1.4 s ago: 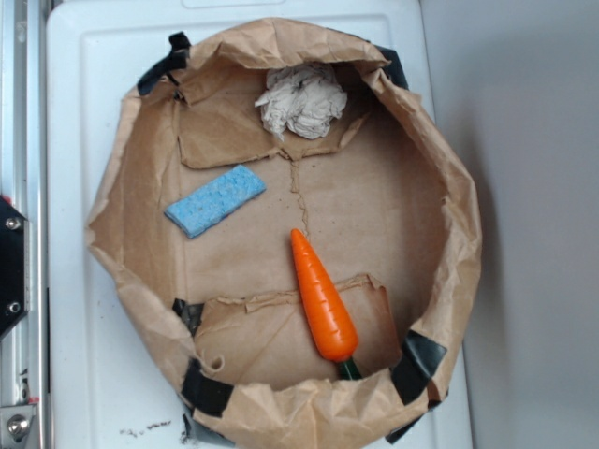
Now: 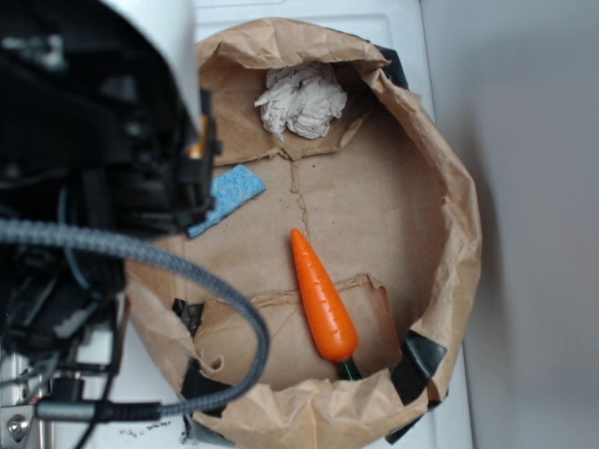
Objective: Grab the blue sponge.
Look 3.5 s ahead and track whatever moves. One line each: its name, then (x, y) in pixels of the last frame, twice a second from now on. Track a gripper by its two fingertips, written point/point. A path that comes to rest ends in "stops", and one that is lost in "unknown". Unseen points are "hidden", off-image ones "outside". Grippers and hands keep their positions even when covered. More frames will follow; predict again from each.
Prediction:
blue sponge: (215, 201) hidden hidden hidden (215, 201) (215, 204) (216, 217) (216, 220)
black robot gripper: (70, 285)/(70, 164) (130, 272)/(129, 160) (190, 258)/(188, 156) (210, 248)/(204, 160) (227, 238)/(215, 163) (231, 240)/(204, 178) (228, 241)/(207, 195) (225, 241)/(211, 197)

